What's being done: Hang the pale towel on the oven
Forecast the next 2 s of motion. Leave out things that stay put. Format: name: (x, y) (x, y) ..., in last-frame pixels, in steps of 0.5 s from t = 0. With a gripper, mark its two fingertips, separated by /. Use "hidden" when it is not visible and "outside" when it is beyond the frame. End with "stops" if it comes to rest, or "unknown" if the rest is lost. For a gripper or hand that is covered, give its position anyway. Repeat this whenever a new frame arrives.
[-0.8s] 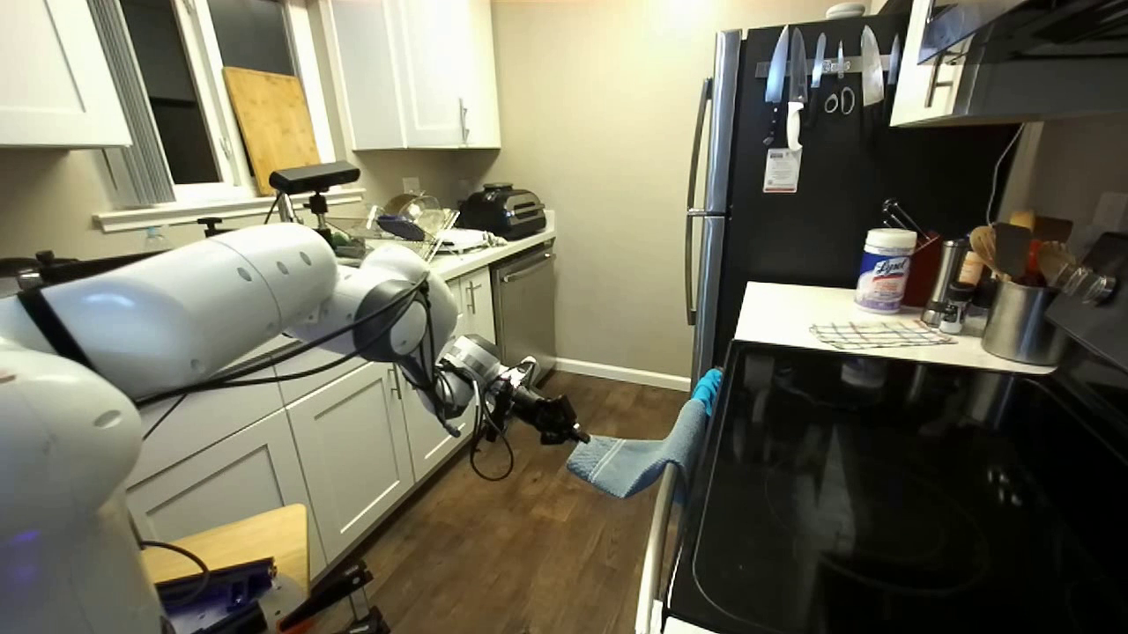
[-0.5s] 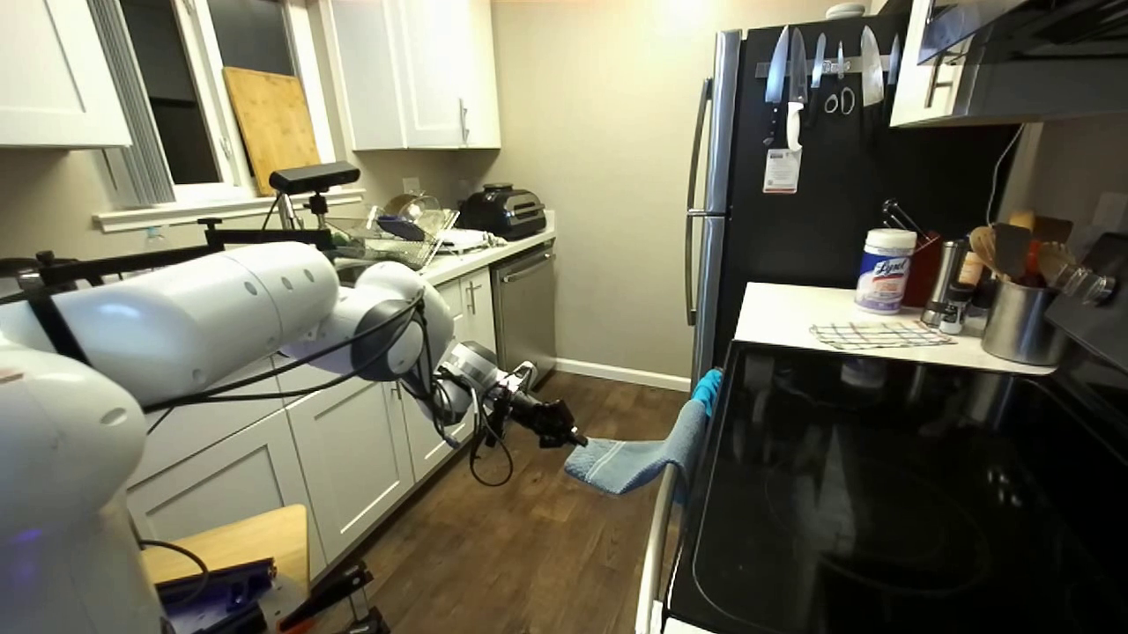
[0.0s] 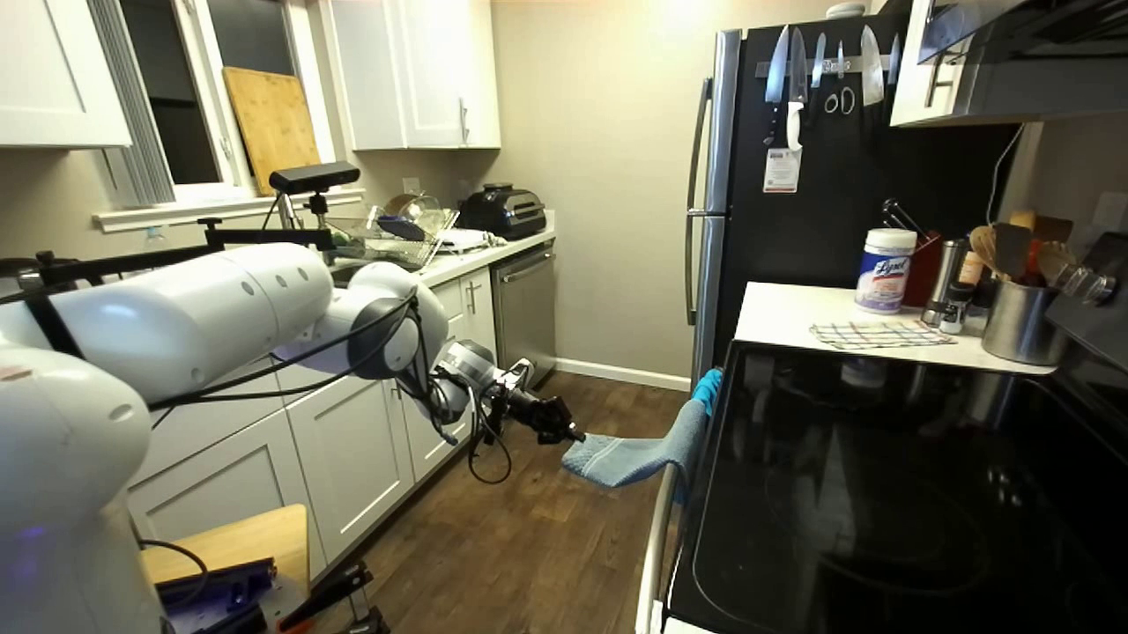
pale blue towel: (647, 451) (655, 464) (677, 466) stops
gripper: (584, 438)/(584, 440) (583, 438)/(581, 443) (587, 426)/(579, 446) (595, 409)/(585, 437) (597, 400)/(587, 426)

